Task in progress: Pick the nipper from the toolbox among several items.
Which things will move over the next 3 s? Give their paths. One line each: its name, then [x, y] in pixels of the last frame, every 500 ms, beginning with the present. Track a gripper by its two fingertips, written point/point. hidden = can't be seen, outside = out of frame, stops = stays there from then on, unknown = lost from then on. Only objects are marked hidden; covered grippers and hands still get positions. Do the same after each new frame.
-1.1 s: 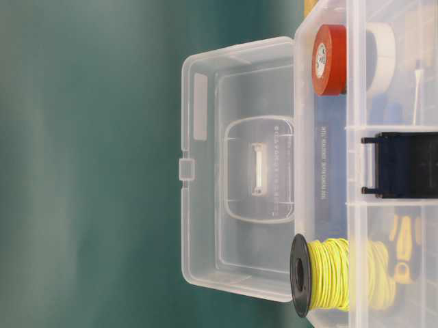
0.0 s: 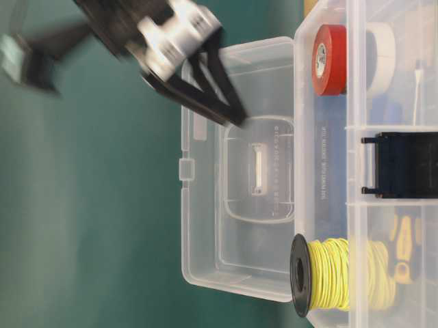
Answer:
blue-handled nipper: [395, 164] [395, 164] [395, 164] [393, 163] [225, 147] [210, 147] hidden
black robot gripper: [242, 123]/[229, 123] [354, 152]/[343, 152] [393, 162]/[378, 161] [389, 150]/[379, 150] [225, 140]/[219, 140] [212, 139]/[201, 139] [396, 140]/[389, 146]

